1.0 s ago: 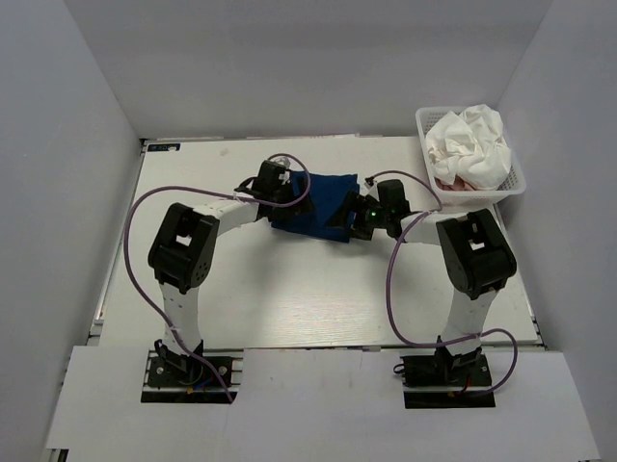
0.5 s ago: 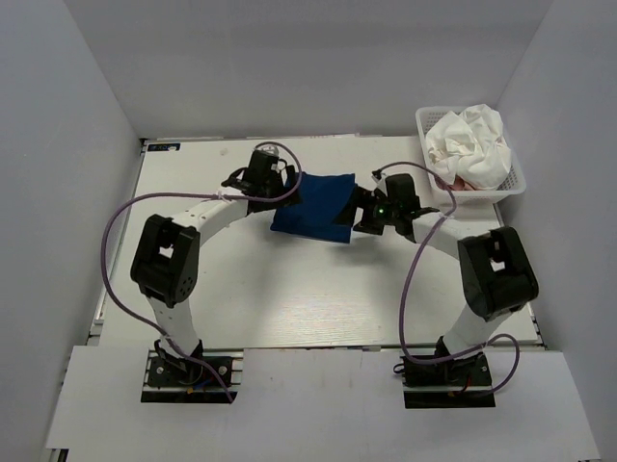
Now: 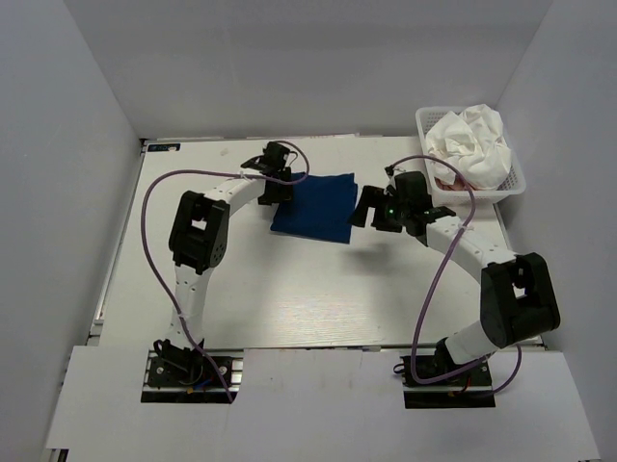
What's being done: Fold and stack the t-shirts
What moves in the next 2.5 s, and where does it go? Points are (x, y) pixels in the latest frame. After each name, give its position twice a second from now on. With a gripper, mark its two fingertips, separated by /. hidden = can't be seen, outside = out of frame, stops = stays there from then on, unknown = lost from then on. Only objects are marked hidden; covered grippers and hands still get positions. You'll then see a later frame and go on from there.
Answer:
folded navy blue t-shirt: (315, 206) (310, 205) (243, 182) (197, 169) (176, 164) (173, 163)
robot's left gripper: (272, 203)/(289, 202) (278, 199)/(278, 199) (203, 166)/(203, 166) (165, 157)/(165, 157) (130, 147)/(155, 148) (166, 134)/(198, 121)
robot's right gripper: (349, 220)/(374, 223) (356, 219)/(381, 223) (357, 213)/(383, 215) (358, 205)/(382, 208) (360, 206)/(385, 209) (373, 212)/(398, 215)

